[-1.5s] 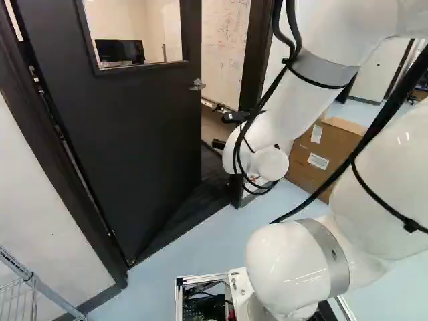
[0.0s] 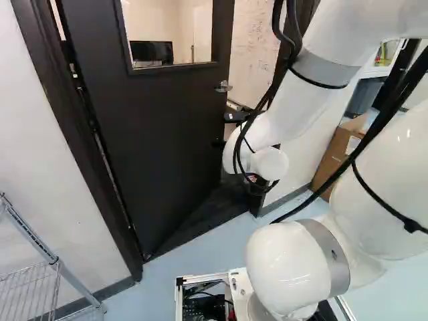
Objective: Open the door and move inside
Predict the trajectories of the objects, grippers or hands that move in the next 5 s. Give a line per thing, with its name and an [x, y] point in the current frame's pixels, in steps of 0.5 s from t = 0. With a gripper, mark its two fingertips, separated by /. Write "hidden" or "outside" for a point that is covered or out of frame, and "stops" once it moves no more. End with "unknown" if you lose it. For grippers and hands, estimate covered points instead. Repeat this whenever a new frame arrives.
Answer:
black door with window: [154, 112] [164, 113] [174, 114] [180, 115] [180, 116] [179, 117] [179, 117] [179, 117] [179, 117] [176, 116] [173, 116]
robot's right gripper: [217, 139]/[244, 138] [217, 139]/[244, 138] [217, 139]/[244, 138] [217, 139]/[244, 138] [217, 139]/[244, 138] [217, 139]/[245, 138] [220, 136]/[247, 137] [220, 132]/[247, 137] [219, 128]/[244, 134] [216, 124]/[241, 131] [209, 124]/[234, 130]

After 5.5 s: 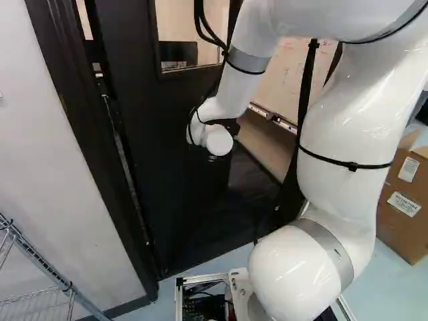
black door with window: [169, 115] [164, 114] [160, 113] [154, 112] [149, 112] [144, 111] [139, 111] [135, 111] [131, 111] [128, 112] [128, 112]
robot's right gripper: [201, 123]/[226, 128] [194, 122]/[219, 127] [188, 121]/[212, 126] [181, 120]/[206, 124] [174, 119]/[199, 123] [168, 119]/[193, 121] [162, 119]/[187, 121] [156, 119]/[182, 120] [152, 120]/[178, 120] [156, 120]/[181, 120] [165, 119]/[189, 120]

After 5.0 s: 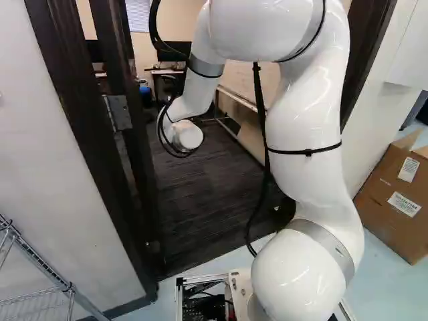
robot's right gripper: [165, 119]/[189, 120] [169, 119]/[194, 120] [175, 119]/[200, 120] [187, 121]/[212, 122] [202, 128]/[229, 127] [214, 136]/[242, 136] [220, 143]/[248, 142] stops

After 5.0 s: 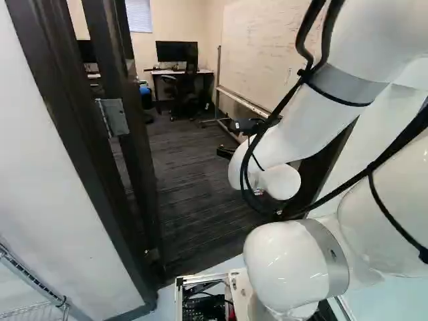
black door with window: [124, 116] [112, 124] [98, 132] [95, 137] [99, 142] [90, 150] [84, 158] [80, 162] [77, 165] [74, 167] [69, 171]

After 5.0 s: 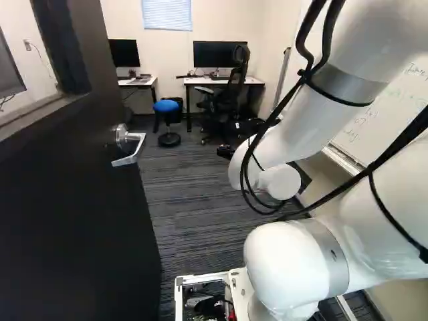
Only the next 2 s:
black door with window: [69, 171] [62, 176] [54, 191] [48, 228] [44, 254]

